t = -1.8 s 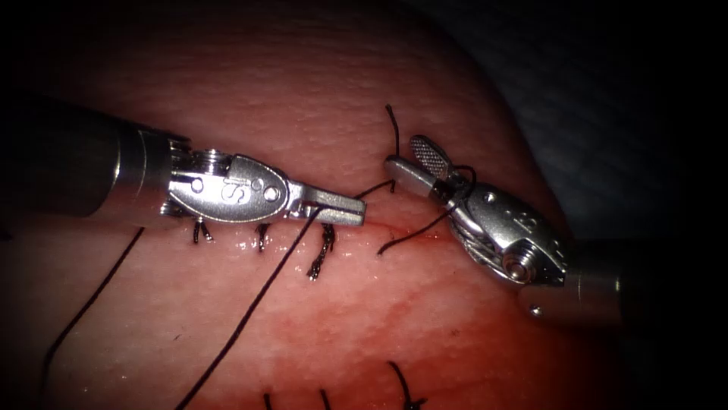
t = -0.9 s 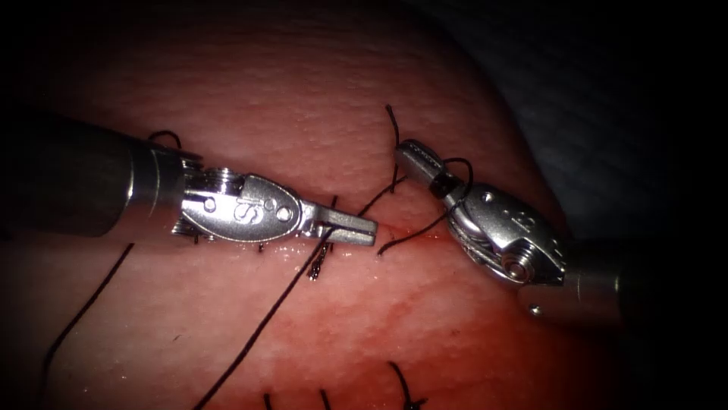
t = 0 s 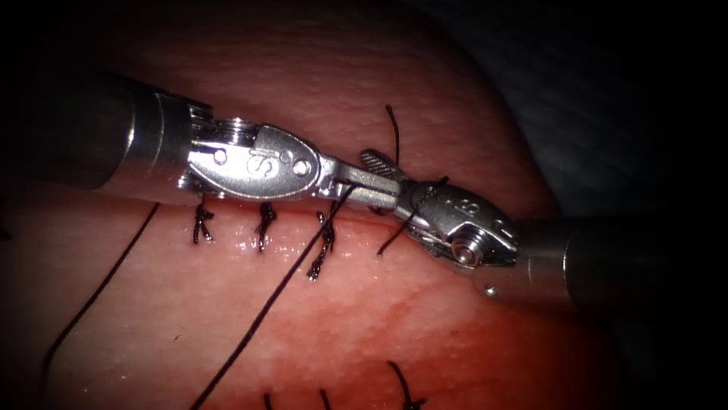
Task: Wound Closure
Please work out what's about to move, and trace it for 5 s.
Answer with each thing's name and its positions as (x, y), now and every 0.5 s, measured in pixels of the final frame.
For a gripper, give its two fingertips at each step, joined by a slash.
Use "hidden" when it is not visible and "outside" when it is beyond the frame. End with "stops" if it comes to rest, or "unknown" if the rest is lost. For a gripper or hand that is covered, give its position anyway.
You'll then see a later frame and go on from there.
black suture thread: (278, 273) (278, 253) (278, 253) (277, 255) (270, 262) (275, 278) (280, 294) (286, 290) stops
left gripper: (400, 188)/(396, 204) (404, 145)/(399, 161) (409, 152)/(404, 167) (412, 161)/(406, 175) (400, 182)/(396, 192) (393, 209)/(391, 221) (387, 237)/(387, 249) (400, 220)/(400, 232) (413, 203)/(412, 215) (416, 195)/(415, 208) (407, 206)/(405, 219)
right gripper: (345, 186)/(364, 153) (318, 214)/(336, 180) (317, 224)/(326, 192) (321, 227)/(323, 198) (342, 209)/(344, 181) (355, 199)/(359, 177) (369, 189)/(374, 172) (367, 178)/(385, 156) (365, 166)/(396, 140) (361, 162)/(397, 135) (374, 151)/(391, 135)

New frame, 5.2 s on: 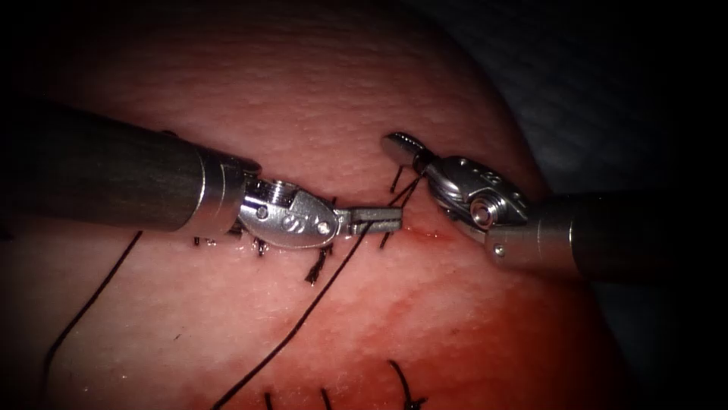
black suture thread: (289, 292) (283, 289) (285, 273) (286, 256) (297, 242) (309, 228) (323, 220) (329, 219) (323, 222) (314, 224) (306, 226)
left gripper: (402, 213)/(400, 227) (388, 206)/(387, 220) (389, 162)/(388, 175) (390, 117)/(389, 130) (399, 71)/(399, 84) (411, 25)/(411, 38) (431, 7)/(431, 19) (440, 1)/(439, 12) (439, 9)/(437, 21) (435, 16)/(434, 27) (432, 21)/(431, 32)
right gripper: (383, 142)/(389, 134) (383, 145)/(389, 137) (382, 186)/(389, 178) (380, 227)/(388, 220) (375, 259)/(383, 251) (369, 288)/(377, 279) (366, 283)/(375, 275) (365, 292)/(373, 284) (360, 309)/(369, 300) (351, 325)/(368, 306) (341, 340)/(369, 308)

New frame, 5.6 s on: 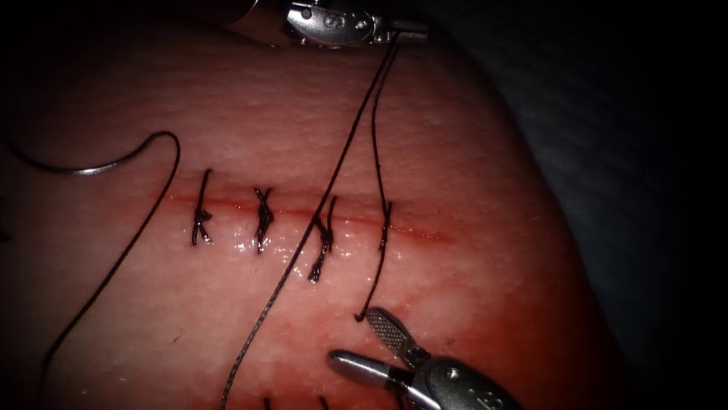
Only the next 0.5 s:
black suture thread: (296, 228) (268, 217)
left gripper: (428, 27)/(427, 39) (417, 40)/(415, 53)
right gripper: (330, 358)/(370, 310) (341, 332)/(379, 285)

